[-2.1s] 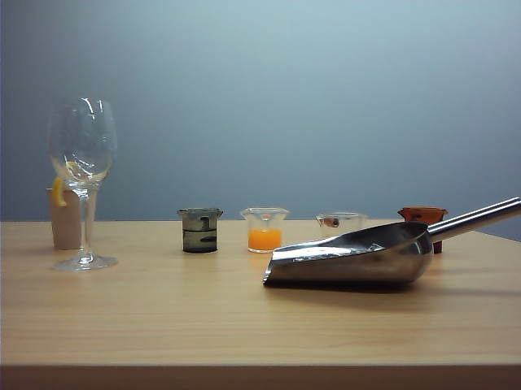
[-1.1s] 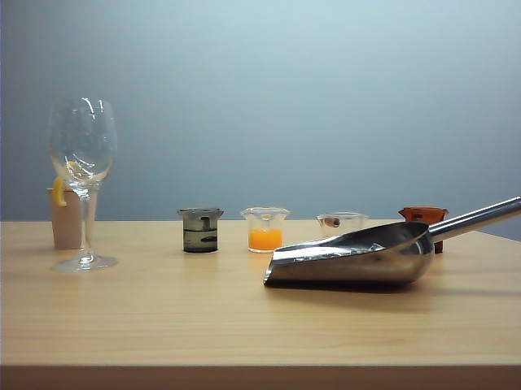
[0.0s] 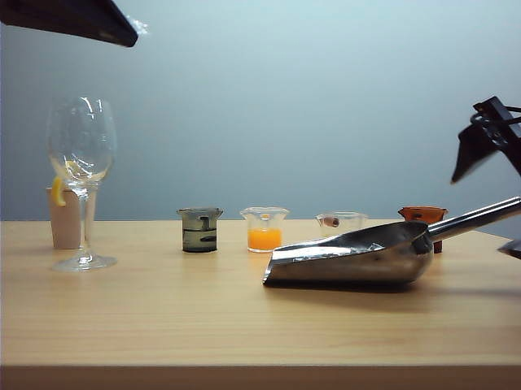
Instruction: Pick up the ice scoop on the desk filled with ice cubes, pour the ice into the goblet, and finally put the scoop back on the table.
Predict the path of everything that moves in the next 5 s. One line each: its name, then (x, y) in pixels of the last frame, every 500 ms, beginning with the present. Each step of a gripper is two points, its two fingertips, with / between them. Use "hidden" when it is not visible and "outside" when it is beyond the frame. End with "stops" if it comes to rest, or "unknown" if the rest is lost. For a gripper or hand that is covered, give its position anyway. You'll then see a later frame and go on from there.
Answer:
metal ice scoop: (377, 251) (377, 251) (373, 243) (368, 233) (328, 177) (280, 97) (233, 40) (189, 62) (173, 89) (173, 89) (176, 82)
robot's left gripper: (138, 40)/(138, 40) (132, 51)/(132, 51) (132, 51)/(132, 51) (124, 49)/(124, 49) (16, 20)/(16, 20) outside outside (11, 46)/(11, 46) (10, 68)/(10, 68) (12, 68)/(12, 68) (16, 66)/(16, 66)
robot's right gripper: (461, 181)/(513, 248) (450, 194)/(481, 251) (466, 215)/(473, 227) (469, 223)/(473, 233) (414, 167)/(415, 177) (349, 100)/(351, 108) (296, 41)/(297, 49) (248, 69)/(250, 76) (228, 86)/(230, 93) (227, 80)/(229, 87) (230, 69)/(232, 76)

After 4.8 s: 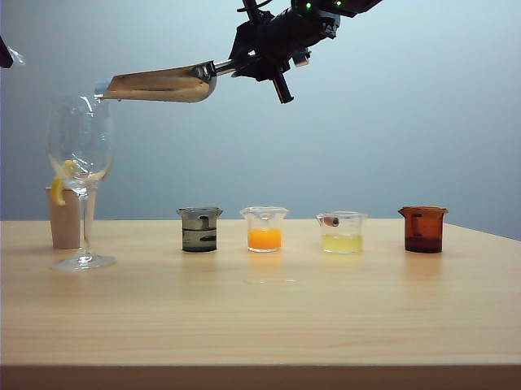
metal ice scoop: (177, 82) (175, 82) (174, 79) (174, 78) (194, 67) (246, 40) (368, 15) (462, 3) (511, 0) (496, 0) hidden
clear ice cubes: hidden hidden (81, 135) (80, 148) (79, 157) stops
robot's left gripper: (12, 67)/(12, 67) (18, 66)/(18, 66) (17, 66)/(17, 66) (17, 66)/(17, 66) (17, 66)/(17, 66) (14, 65)/(14, 65) outside outside stops
robot's right gripper: (230, 68)/(232, 74) (228, 68)/(230, 74) (227, 63)/(229, 70) (226, 62)/(229, 69) (224, 62)/(227, 68) (276, 34)/(278, 40) outside outside outside outside outside

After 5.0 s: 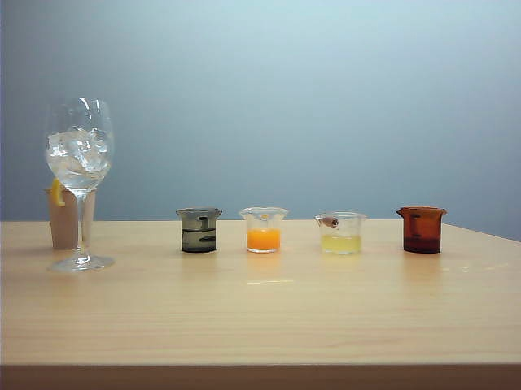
metal ice scoop: hidden (507, 56) (517, 178) (519, 234) (519, 238) stops
robot's left gripper: outside outside outside outside outside outside outside outside (1, 40)/(1, 40) outside outside

